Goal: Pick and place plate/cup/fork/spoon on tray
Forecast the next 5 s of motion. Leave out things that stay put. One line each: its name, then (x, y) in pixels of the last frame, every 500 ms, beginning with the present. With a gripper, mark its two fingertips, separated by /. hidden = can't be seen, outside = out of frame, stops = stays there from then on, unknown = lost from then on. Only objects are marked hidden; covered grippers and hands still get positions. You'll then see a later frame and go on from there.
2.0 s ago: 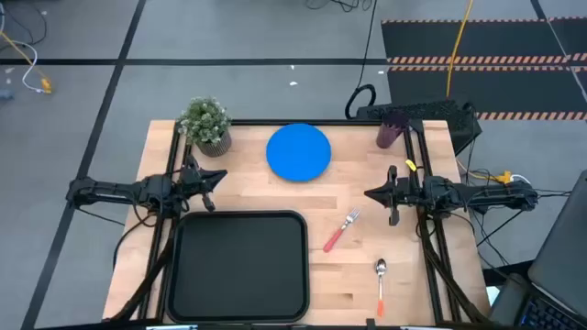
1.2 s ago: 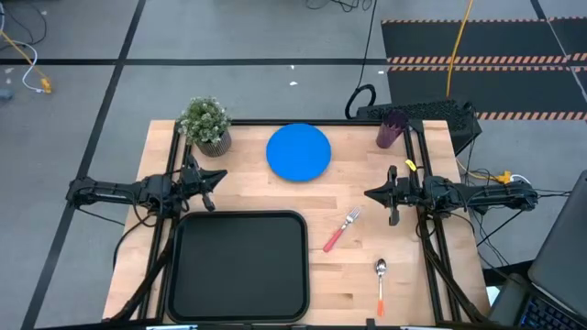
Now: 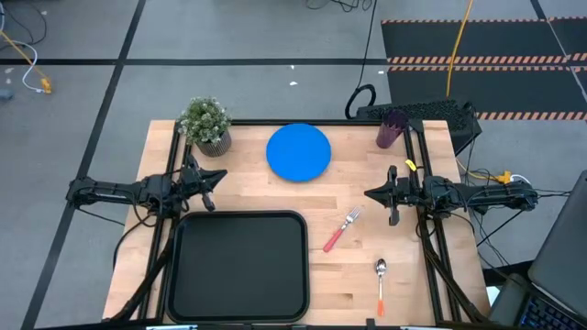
robot's left gripper: (227, 171)/(227, 172) (227, 171)/(227, 172) (225, 169)/(225, 170) (225, 181)/(224, 182) (222, 176)/(221, 178) (231, 170)/(231, 172) (258, 167)/(259, 168) (273, 165)/(273, 174) (280, 162)/(278, 174) (278, 168)/(276, 179) (278, 165)/(276, 173)
robot's right gripper: (364, 194)/(364, 194) (364, 194)/(364, 194) (364, 194)/(364, 194) (364, 191)/(364, 191) (366, 188)/(366, 188) (369, 183)/(370, 177) (367, 187)/(369, 175) stops

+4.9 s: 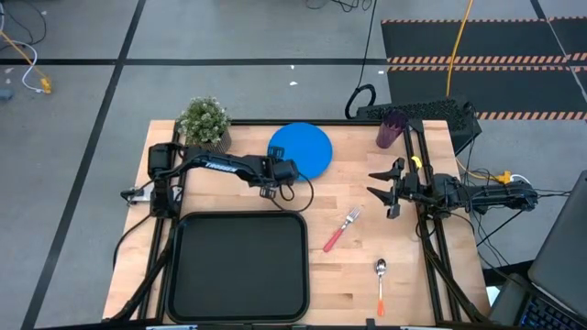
blue plate: (300, 151) (302, 151) (294, 147) (279, 177) (264, 207) (250, 234) (243, 250) (236, 266) stops
robot's left gripper: (278, 165)/(276, 173) (281, 167)/(279, 173) (278, 168)/(278, 168) (262, 194)/(262, 194) (239, 235)/(239, 235) (241, 267)/(241, 267) (228, 289)/(228, 289) (232, 299)/(232, 303) (232, 282)/(233, 295) (256, 236)/(257, 246) (265, 211)/(265, 214)
robot's right gripper: (365, 189)/(367, 177) (365, 188)/(368, 176) (365, 187)/(368, 175) (365, 187)/(368, 176) (364, 189)/(366, 179) (363, 198)/(364, 188) stops

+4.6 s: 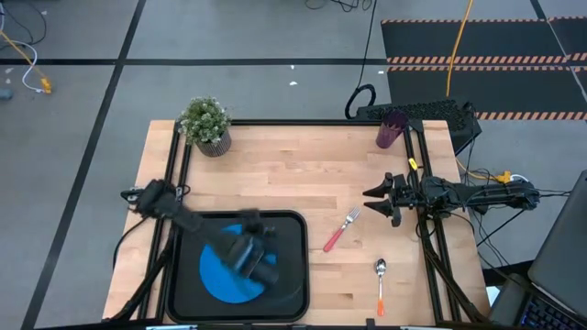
blue plate: (238, 264) (238, 264) (238, 264) (238, 262) (245, 253) (264, 240) (277, 231) (286, 218) (290, 215) stops
black tray: (238, 267) (238, 267) (238, 267) (239, 265) (247, 257) (267, 245) (281, 235) (290, 221) (294, 217) stops
fork with pink handle: (341, 230) (341, 230) (341, 230) (341, 230) (342, 230) (346, 229) (349, 228) (354, 228) (358, 232) (361, 234) (364, 235)
robot's left gripper: (259, 228)/(259, 237) (269, 214)/(268, 217) (270, 202)/(270, 209) (278, 205)/(278, 217) (286, 197)/(287, 202) (300, 185)/(301, 189) (316, 177)/(317, 181) (324, 167)/(325, 171) (330, 164)/(330, 168) (335, 164)/(336, 168) (329, 162)/(330, 167)

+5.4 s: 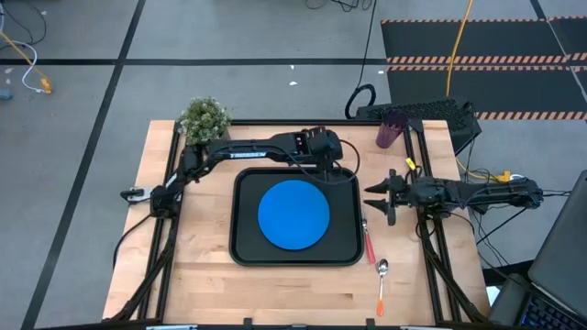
fork with pink handle: (367, 236) (367, 236) (367, 236) (367, 236) (371, 233) (385, 220) stops
robot's left gripper: (331, 152)/(332, 160) (336, 167)/(336, 176) (346, 186)/(346, 195) (356, 177)/(356, 187) (352, 173)/(352, 183) (346, 175)/(346, 185) (345, 176)/(345, 187) (351, 202)/(351, 212) (361, 179)/(360, 190) (300, 169)/(302, 179) (268, 182)/(269, 190)
robot's right gripper: (365, 199)/(366, 189) (366, 202)/(370, 194) (367, 210)/(371, 202) (364, 214)/(367, 205) (364, 214)/(365, 207) (372, 204)/(372, 204) (373, 198)/(374, 197) (368, 199)/(373, 191) (359, 208)/(361, 199) (363, 209)/(366, 200) (364, 203)/(367, 195)

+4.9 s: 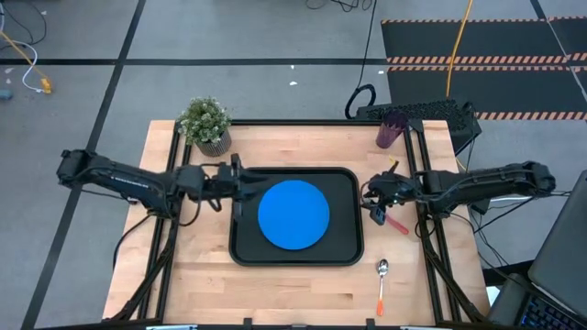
fork with pink handle: (386, 215) (386, 215) (386, 215) (386, 215) (392, 212) (378, 214) (367, 214) (357, 214) (349, 212) stops
robot's left gripper: (269, 179)/(270, 187) (267, 189)/(268, 197) (267, 186)/(268, 195) (266, 180)/(268, 188) (266, 191)/(267, 200) (265, 193)/(266, 202) (263, 196)/(265, 205) (261, 185)/(263, 194) (262, 189)/(264, 198) (262, 192)/(264, 201) (261, 199)/(263, 208)
robot's right gripper: (361, 204)/(364, 195) (383, 211)/(387, 203) (386, 217)/(391, 208) (384, 218)/(387, 212) (398, 209)/(398, 208) (377, 210)/(378, 209) (354, 211)/(354, 210) (351, 209)/(352, 208) (350, 207)/(351, 206) (345, 207)/(347, 207) (345, 208)/(347, 208)

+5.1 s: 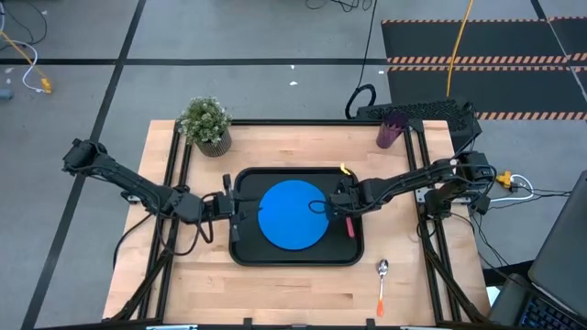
robot's left gripper: (261, 200)/(263, 209) (261, 203)/(262, 212) (259, 209)/(260, 218) stops
robot's right gripper: (345, 209)/(347, 208) (345, 210)/(351, 209) (328, 209)/(334, 207) (331, 213)/(337, 211) (338, 223)/(344, 221) (340, 266)/(345, 263) (380, 280)/(387, 279) (379, 288)/(386, 287) (381, 281)/(388, 280) stops

